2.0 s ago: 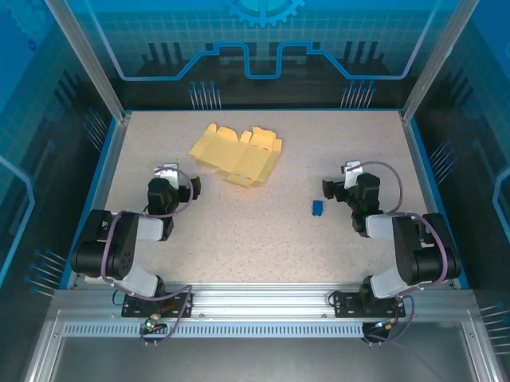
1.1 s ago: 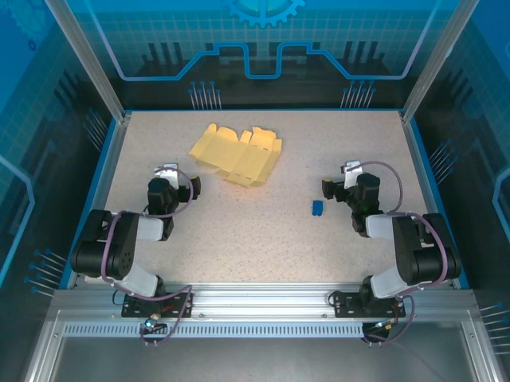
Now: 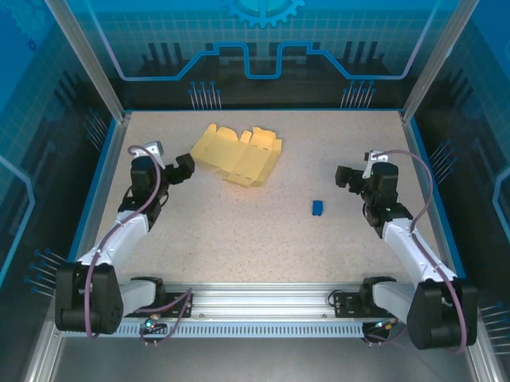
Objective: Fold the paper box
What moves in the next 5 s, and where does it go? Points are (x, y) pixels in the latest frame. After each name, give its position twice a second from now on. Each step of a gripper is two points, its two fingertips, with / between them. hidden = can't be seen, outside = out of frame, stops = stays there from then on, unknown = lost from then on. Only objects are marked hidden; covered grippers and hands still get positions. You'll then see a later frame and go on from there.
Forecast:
yellow paper box: (238, 155) (238, 155) (238, 155) (235, 155) (230, 157) (242, 165) (241, 182) (242, 184) (242, 189) (242, 196) (241, 195)
robot's left gripper: (162, 164)/(187, 157) (212, 175)/(231, 170) (212, 178)/(232, 174) (208, 184)/(228, 179) (193, 175)/(215, 172) (190, 160)/(214, 172) (205, 141)/(225, 162) (223, 148)/(229, 159) (225, 157)/(226, 158) (225, 162)/(226, 163) (227, 163)/(227, 163)
robot's right gripper: (343, 168)/(372, 172) (278, 177)/(302, 175) (260, 173)/(274, 176) (261, 172)/(266, 174) (265, 161)/(265, 161) (275, 160)/(275, 160) (275, 170)/(275, 170) (281, 167)/(281, 167) (282, 163)/(282, 162) (276, 170)/(277, 169) (274, 172)/(275, 168)

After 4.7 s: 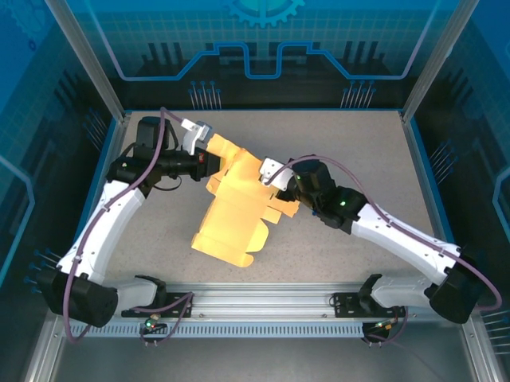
yellow paper box: (241, 198) (241, 194) (244, 193) (245, 195) (245, 197) (245, 198) (251, 201) (259, 199) (261, 202) (259, 203) (255, 205)
robot's left gripper: (225, 162)/(226, 162) (229, 169)/(229, 169) (232, 171)/(232, 172) (232, 170)/(232, 170) (231, 161)/(232, 162) (220, 166)/(228, 166) (213, 176)/(226, 176) (250, 208)/(261, 210) (256, 206)/(265, 208) (255, 207)/(264, 210) (254, 211)/(262, 213)
robot's right gripper: (274, 169)/(275, 169) (270, 171)/(274, 162) (269, 171)/(274, 157) (272, 168)/(273, 166) (272, 163)/(273, 162) (276, 177)/(276, 177) (281, 185)/(281, 185) (289, 184)/(290, 183) (287, 180)/(288, 179) (285, 180)/(285, 180) (282, 184)/(283, 183)

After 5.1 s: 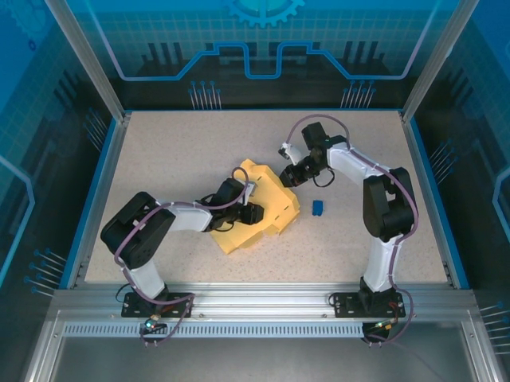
yellow paper box: (254, 205) (256, 206) (258, 207) (261, 207) (266, 208) (264, 208) (264, 208) (264, 207) stops
robot's left gripper: (253, 211)/(262, 213) (254, 211)/(262, 213) (254, 211)/(262, 213) (253, 210)/(262, 211) (252, 214)/(259, 215) (256, 212)/(261, 213) (256, 212)/(261, 213) (250, 211)/(258, 213) (232, 197)/(242, 198) (220, 199)/(232, 199) (226, 193)/(239, 195)

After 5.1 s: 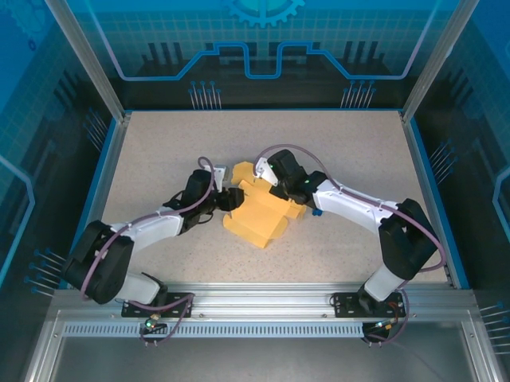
robot's left gripper: (229, 192)/(242, 193) (237, 192)/(250, 194) (241, 194)/(252, 197) (256, 199)/(266, 203) (257, 200)/(267, 204) (239, 177)/(250, 181) (248, 176)/(257, 180) (257, 178)/(264, 180) (244, 179)/(253, 181) (207, 174)/(219, 173) (214, 182)/(223, 180)

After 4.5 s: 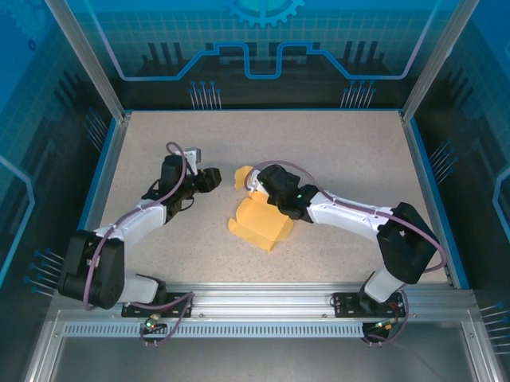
robot's left gripper: (206, 175)/(218, 173) (215, 181)/(224, 180) (228, 184)/(237, 183) (237, 186)/(246, 186) (241, 187)/(248, 188) (243, 188)/(251, 189) (241, 191)/(250, 193) (245, 192)/(254, 194) (246, 190)/(256, 193) stops

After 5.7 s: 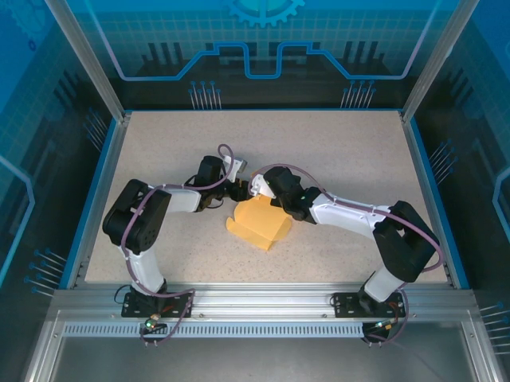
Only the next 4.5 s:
yellow paper box: (267, 208) (267, 208) (266, 208) (265, 209) (264, 210) (260, 210) stops
robot's left gripper: (247, 184)/(256, 188) (245, 183)/(254, 188) (246, 183)/(257, 190) (245, 182)/(258, 189) (246, 181)/(255, 186) (244, 180)/(253, 185) (244, 180)/(252, 183) (240, 178)/(247, 180) (237, 180)/(249, 183) (237, 185)/(250, 190)
robot's right gripper: (280, 182)/(280, 182) (279, 181)/(279, 181) (280, 180)/(280, 180) (279, 180)/(279, 180) (278, 180)/(278, 180) (277, 182)/(277, 181) (275, 183)/(275, 183) (270, 183)/(270, 182) (272, 182)/(272, 182) (275, 183)/(275, 182)

